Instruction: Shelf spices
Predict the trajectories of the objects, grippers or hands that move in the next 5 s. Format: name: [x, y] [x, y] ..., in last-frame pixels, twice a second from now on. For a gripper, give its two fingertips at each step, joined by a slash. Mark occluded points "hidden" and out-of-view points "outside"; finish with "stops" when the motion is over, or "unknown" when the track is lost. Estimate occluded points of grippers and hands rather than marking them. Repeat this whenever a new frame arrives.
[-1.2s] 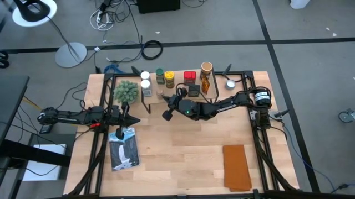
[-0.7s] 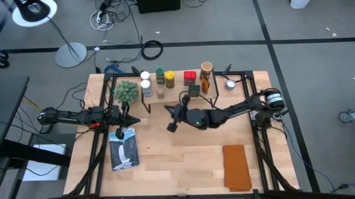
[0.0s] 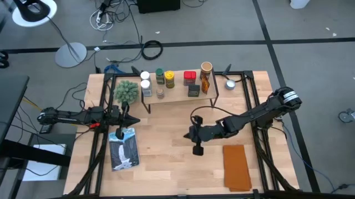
robot's right gripper: [184, 136]/[184, 136] [202, 125]/[202, 125] [214, 120]/[214, 120] [219, 118]/[219, 118] [221, 115]/[221, 115] [217, 121]/[217, 121] [216, 125]/[216, 124] stops

